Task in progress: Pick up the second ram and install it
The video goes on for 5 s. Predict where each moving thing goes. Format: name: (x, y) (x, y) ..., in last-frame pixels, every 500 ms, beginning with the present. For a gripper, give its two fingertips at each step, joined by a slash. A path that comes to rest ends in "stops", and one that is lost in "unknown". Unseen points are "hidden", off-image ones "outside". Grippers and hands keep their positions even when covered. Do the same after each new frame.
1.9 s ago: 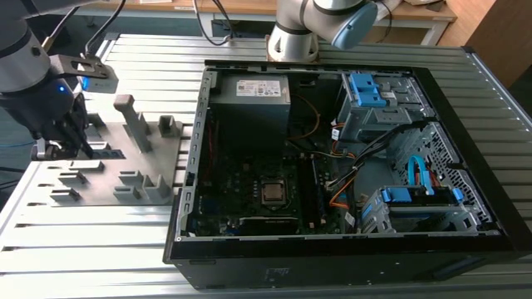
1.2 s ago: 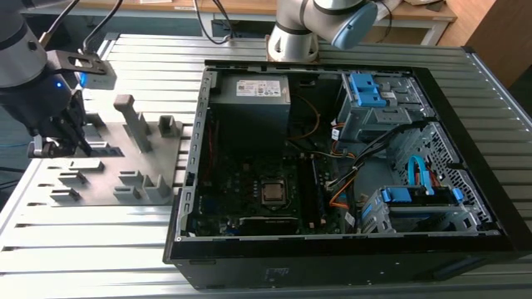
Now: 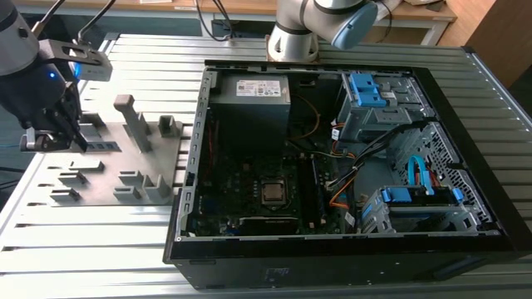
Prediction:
blue RAM stick: (75, 147) (73, 144) (71, 142) (69, 139) (68, 137) (66, 134) (64, 132) (63, 130) (61, 127) (60, 125) (58, 123)
gripper: (80, 147)/(79, 149) (78, 144)/(77, 146) (76, 142)/(75, 144) (74, 140)/(73, 142) (72, 137)/(71, 139) (70, 135)/(69, 137) (68, 132)/(67, 134) (66, 130)/(65, 132) (64, 127)/(63, 129) (62, 124)/(61, 126) (60, 122)/(59, 124)

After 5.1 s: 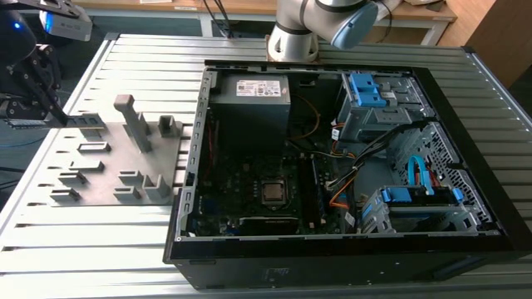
blue RAM stick: (57, 122) (55, 119) (53, 117) (51, 115) (49, 112) (47, 110) (45, 108) (43, 105) (40, 102) (37, 99) (34, 95)
gripper: (60, 121)/(59, 123) (58, 119)/(57, 121) (56, 117)/(55, 119) (54, 115)/(53, 117) (52, 112)/(51, 114) (51, 110)/(49, 112) (49, 108)/(48, 110) (47, 105)/(46, 107) (44, 102)/(43, 104) (41, 98)/(40, 101) (39, 95)/(38, 97)

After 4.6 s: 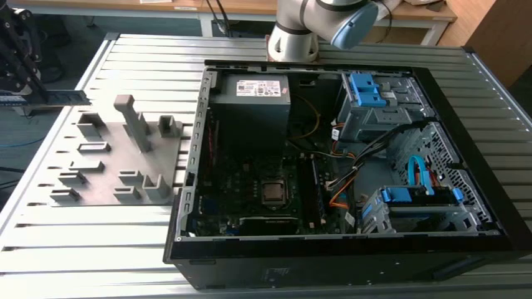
blue RAM stick: (37, 98) (34, 95) (31, 92) (28, 88) (27, 86) (30, 86) (33, 85) (36, 84) (39, 84) (43, 84) (47, 84)
gripper: (41, 98)/(40, 100) (39, 95)/(37, 97) (36, 92)/(35, 94) (34, 89)/(33, 91) (31, 85)/(29, 87) (30, 84)/(29, 86) (32, 84)/(31, 86) (42, 84)/(41, 86) (49, 84)/(48, 86) (54, 84)/(53, 86) (57, 84)/(56, 86)

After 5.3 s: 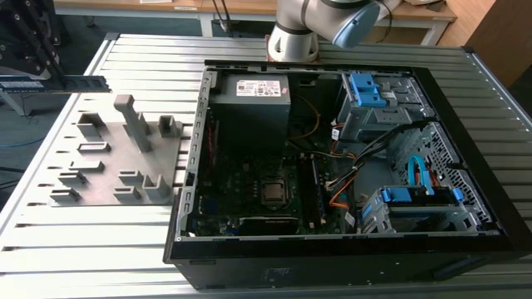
blue RAM stick: (50, 84) (55, 84) (61, 84) (67, 85) (73, 85) (79, 85) (85, 85) (90, 85) (96, 85) (103, 86) (107, 86)
gripper: (59, 84)/(58, 86) (63, 84)/(62, 86) (70, 85)/(69, 87) (76, 85)/(75, 87) (82, 85)/(81, 87) (87, 85)/(86, 87) (92, 85)/(91, 87) (97, 85)/(96, 87) (103, 85)/(102, 87) (109, 85)/(108, 87) (113, 86)/(113, 88)

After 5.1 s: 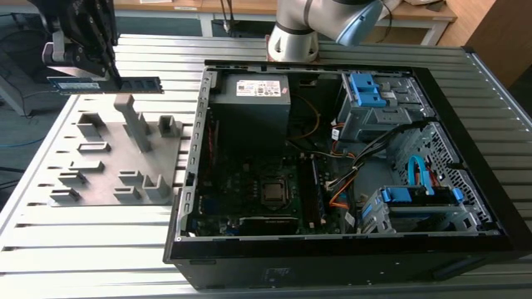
blue RAM stick: (107, 86) (111, 86) (116, 86) (121, 86) (126, 86) (134, 86) (143, 86) (153, 86) (163, 86) (174, 86) (182, 86)
gripper: (114, 86)/(114, 88) (118, 86)/(117, 88) (122, 86)/(121, 88) (127, 86)/(126, 88) (133, 86)/(132, 88) (141, 86)/(140, 88) (148, 87)/(148, 89) (159, 87)/(159, 89) (171, 87)/(171, 89) (181, 87)/(180, 89) (188, 86)/(188, 88)

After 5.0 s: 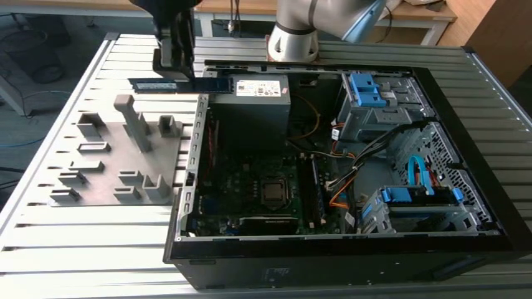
blue RAM stick: (182, 86) (192, 90) (202, 95) (213, 99) (225, 102) (238, 105) (248, 108) (258, 111) (273, 116) (280, 123) (284, 131)
gripper: (188, 86)/(188, 88) (198, 91)/(198, 93) (207, 96)/(207, 98) (218, 100)/(217, 103) (228, 104)/(227, 106) (239, 106)/(239, 108) (252, 109)/(252, 111) (264, 112)/(264, 114) (277, 117)/(278, 119) (287, 122)/(287, 124) (287, 130)/(287, 132)

